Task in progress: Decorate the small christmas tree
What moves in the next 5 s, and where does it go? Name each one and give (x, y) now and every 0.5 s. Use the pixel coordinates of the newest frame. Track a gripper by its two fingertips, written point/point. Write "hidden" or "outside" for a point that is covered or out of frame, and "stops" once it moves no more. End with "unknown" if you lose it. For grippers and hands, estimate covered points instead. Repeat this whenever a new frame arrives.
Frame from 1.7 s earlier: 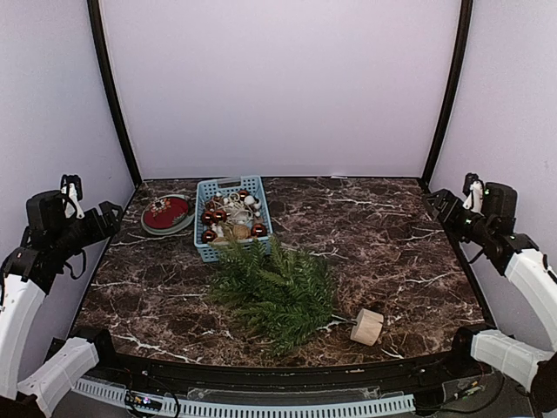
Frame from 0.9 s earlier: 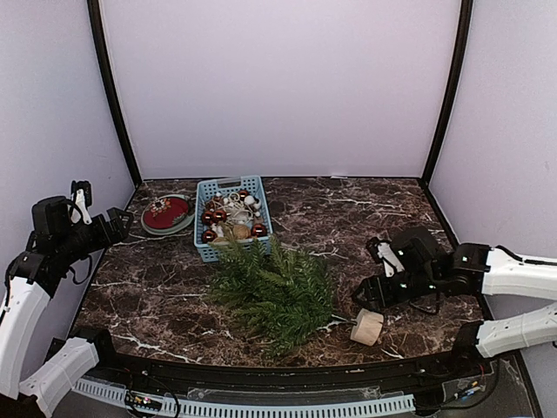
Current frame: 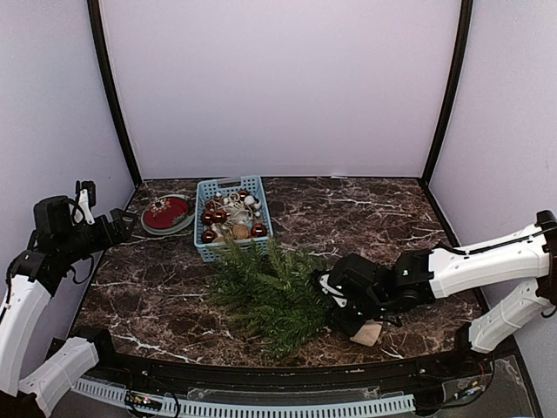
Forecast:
small green christmas tree: (282, 293) (282, 287) (289, 266) (307, 217) (312, 192) (307, 193) (307, 195) (293, 224) (284, 242) (291, 235) (299, 232)
left gripper: (137, 216)/(133, 225) (140, 217)/(137, 225) (150, 218)/(147, 226) (194, 212)/(193, 218) (260, 189)/(259, 194) (265, 166)/(263, 174) (264, 174)/(263, 181) (269, 197)/(268, 202) (271, 208)/(270, 212) (276, 205)/(275, 209) (282, 208)/(281, 212)
right gripper: (328, 313)/(332, 326) (330, 316)/(334, 326) (333, 307)/(337, 315) (334, 275)/(339, 283) (328, 258)/(332, 265) (324, 260)/(329, 267) (324, 261)/(329, 268) (322, 266)/(329, 286) (329, 240)/(339, 269) (327, 189)/(338, 213) (325, 152)/(332, 167)

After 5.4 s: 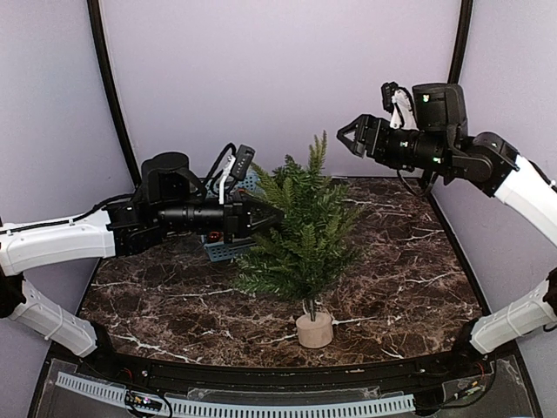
small green christmas tree: (301, 239) (302, 239) (303, 239) (314, 215) (327, 183) (334, 188) stops
left gripper: (284, 212)/(283, 217) (286, 217)/(285, 220) (288, 219)/(287, 222) (292, 201)/(291, 205) (297, 178)/(296, 183) (300, 178)/(297, 184) (305, 180)/(300, 189) (297, 188)/(290, 197) (273, 201)/(266, 209) (249, 215)/(242, 221) (235, 222)/(229, 227)
right gripper: (338, 132)/(340, 138) (325, 144)/(326, 148) (317, 146)/(318, 150) (327, 131)/(329, 135) (343, 111)/(345, 116) (358, 117)/(360, 122) (373, 113)/(378, 132) (381, 126)/(389, 153) (382, 160)/(391, 186) (382, 195)/(392, 218) (383, 213)/(394, 236)

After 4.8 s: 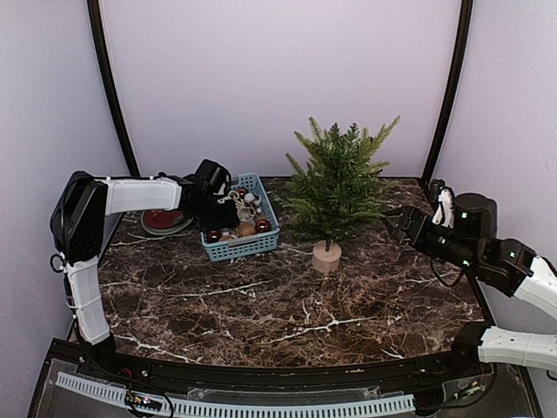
white globe string lights: (240, 210) (240, 210) (240, 210) (240, 210) (241, 204) (242, 193) (242, 185) (243, 210) (243, 212) (244, 212) (243, 208)
left gripper: (236, 222)/(229, 227) (235, 222)/(228, 227) (234, 222)/(228, 227) (233, 222)/(230, 224) (235, 192)/(233, 194) (235, 165)/(234, 168) (229, 149)/(228, 153) (233, 198)/(229, 203) (241, 197)/(237, 205) (251, 199)/(246, 208) (256, 192)/(252, 199)

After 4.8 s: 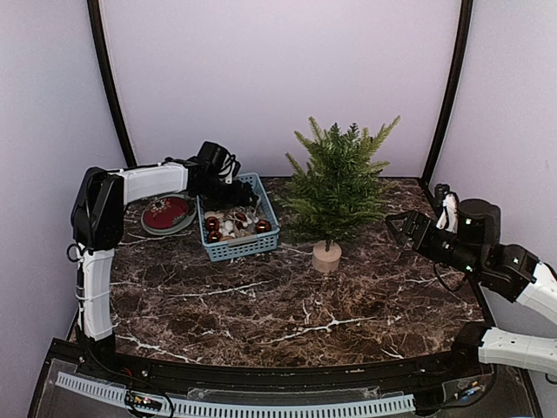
white globe string lights: (244, 212) (240, 197) (236, 182) (230, 163) (222, 185) (231, 235) (246, 280) (260, 302) (270, 311) (273, 299) (275, 275)
left gripper: (259, 198)/(254, 206) (250, 179)/(247, 185) (242, 160)/(240, 165) (231, 136)/(230, 139) (226, 156)/(225, 159) (240, 210)/(239, 214) (258, 259)/(257, 263) (269, 281)/(266, 284) (275, 287)/(273, 291) (268, 279)/(266, 284) (254, 290)/(253, 295)
right gripper: (386, 218)/(399, 242) (388, 216)/(401, 241) (390, 215)/(403, 240) (393, 213)/(406, 238) (393, 206)/(402, 220) (365, 231)/(369, 239) (326, 265)/(327, 272) (291, 286)/(292, 293) (271, 293)/(273, 299) (275, 280)/(276, 285) (278, 262)/(279, 266)

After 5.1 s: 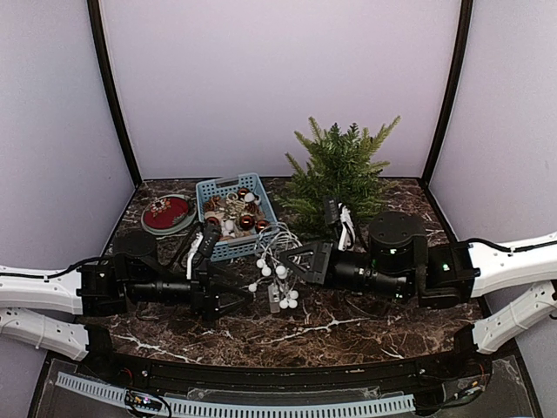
white globe string lights: (276, 266) (281, 256) (290, 246) (291, 243) (294, 246) (293, 297) (292, 338) (290, 330) (282, 324) (274, 324) (281, 324)
left gripper: (253, 294)/(252, 300) (271, 288)/(276, 302) (284, 285)/(300, 303) (282, 272)/(296, 289) (286, 271)/(294, 278) (282, 302)/(285, 306) (277, 326)/(278, 330) (277, 317)/(277, 321) (278, 311)/(277, 314) (277, 310)/(276, 314) (259, 319)/(259, 323)
right gripper: (279, 254)/(280, 259) (282, 243)/(283, 248) (289, 234)/(290, 238) (291, 232)/(291, 236) (296, 234)/(296, 238) (310, 244)/(310, 249) (313, 276)/(314, 281) (309, 306)/(310, 311) (300, 314)/(301, 319) (282, 318)/(283, 322) (291, 305)/(293, 310)

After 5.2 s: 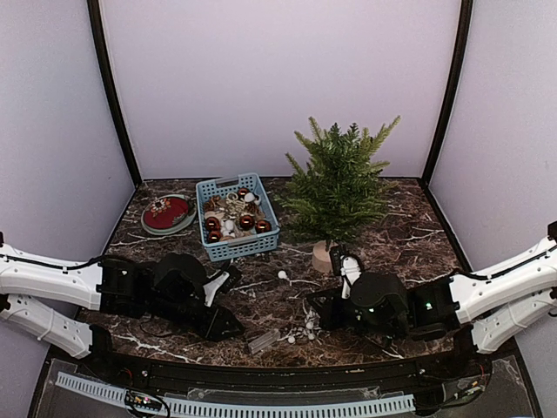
white globe string lights: (291, 324) (299, 319) (309, 314) (311, 313) (311, 313) (316, 301) (311, 287) (279, 305) (256, 307) (248, 301) (246, 293)
left gripper: (243, 327)/(244, 332) (253, 321)/(252, 327) (281, 308)/(280, 313) (306, 290)/(305, 295) (312, 289)/(310, 293) (281, 274)/(280, 278) (228, 250)/(227, 254) (206, 243)/(205, 247) (203, 240)/(202, 243) (195, 233)/(194, 237) (185, 225)/(184, 229)
right gripper: (306, 296)/(308, 300) (312, 288)/(313, 293) (319, 277)/(320, 281) (321, 275)/(322, 280) (323, 274)/(324, 278) (342, 267)/(342, 272) (363, 266)/(366, 274) (347, 296)/(357, 315) (288, 301)/(300, 323) (273, 299)/(284, 322) (275, 297)/(285, 317)

